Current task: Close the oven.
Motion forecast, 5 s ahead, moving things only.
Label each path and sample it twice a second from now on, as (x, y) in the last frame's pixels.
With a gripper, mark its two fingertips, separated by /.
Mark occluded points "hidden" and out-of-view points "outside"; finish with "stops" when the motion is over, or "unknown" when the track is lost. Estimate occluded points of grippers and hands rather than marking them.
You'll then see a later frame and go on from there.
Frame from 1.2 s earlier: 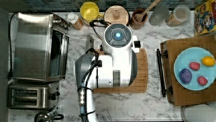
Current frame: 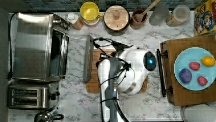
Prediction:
glass toaster oven door: (78, 58) (78, 58) (78, 58) (78, 58) (78, 58) (78, 58) (78, 58) (76, 58) (73, 57) (70, 56) (63, 55)
robot gripper: (100, 59)/(98, 65) (99, 65)/(98, 70) (99, 70)/(98, 74) (91, 70)/(90, 74) (88, 69)/(87, 73) (88, 67)/(88, 72) (88, 66)/(88, 71) (88, 64)/(87, 68) (84, 62)/(83, 67) (79, 61)/(79, 66) (71, 60)/(70, 66)

